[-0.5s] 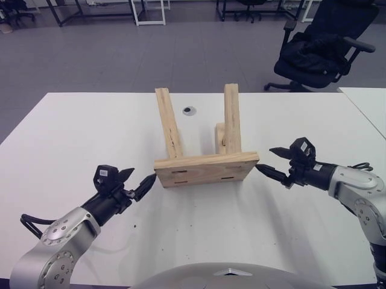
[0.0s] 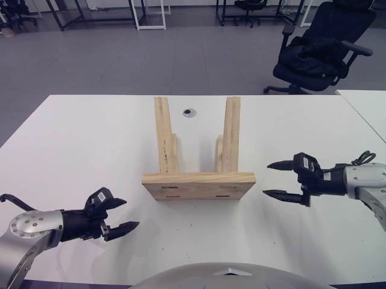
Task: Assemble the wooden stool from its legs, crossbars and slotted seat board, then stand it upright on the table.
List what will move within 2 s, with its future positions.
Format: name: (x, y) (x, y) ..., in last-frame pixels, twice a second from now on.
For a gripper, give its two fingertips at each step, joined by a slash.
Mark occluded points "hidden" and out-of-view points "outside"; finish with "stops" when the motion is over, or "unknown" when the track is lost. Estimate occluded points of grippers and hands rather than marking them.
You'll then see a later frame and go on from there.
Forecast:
wooden stool: (198, 166) (198, 166) (197, 160) (215, 128) (203, 167)
left gripper: (127, 202)/(140, 223) (156, 179)/(163, 200) (156, 177)/(162, 189) (155, 136)/(159, 136) (153, 149)/(155, 143)
right gripper: (267, 166)/(262, 191) (242, 177)/(240, 196) (246, 170)/(243, 184) (279, 120)/(281, 118) (267, 158)/(268, 154)

